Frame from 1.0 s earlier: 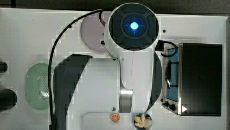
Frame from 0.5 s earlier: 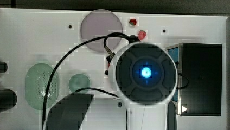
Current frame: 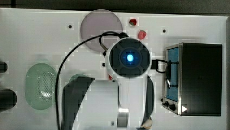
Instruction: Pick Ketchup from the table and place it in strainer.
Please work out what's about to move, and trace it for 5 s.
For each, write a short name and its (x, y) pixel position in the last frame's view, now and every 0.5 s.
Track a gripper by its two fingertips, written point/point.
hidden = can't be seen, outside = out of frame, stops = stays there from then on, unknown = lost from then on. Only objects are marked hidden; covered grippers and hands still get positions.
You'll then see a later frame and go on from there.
red ketchup bottle: (112, 71) (112, 71) (112, 71) (112, 71) (114, 71) (114, 70) (115, 70) (103, 59) (62, 76) (39, 84) (44, 85)
gripper: (128, 76)/(111, 60) (127, 82)/(109, 77) (125, 77)/(108, 78) (124, 77)/(109, 79) (122, 79)/(108, 82) (119, 76)/(109, 78) (122, 79)/(111, 81) (109, 67)/(94, 69) (63, 82)/(48, 84) (35, 92)/(21, 93) (43, 94)/(29, 94)

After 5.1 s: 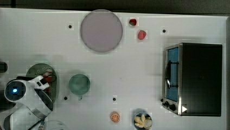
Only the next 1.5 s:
gripper: (46, 94)/(30, 93) (49, 88)/(32, 84) (56, 85)/(36, 74) (105, 78)/(87, 60)

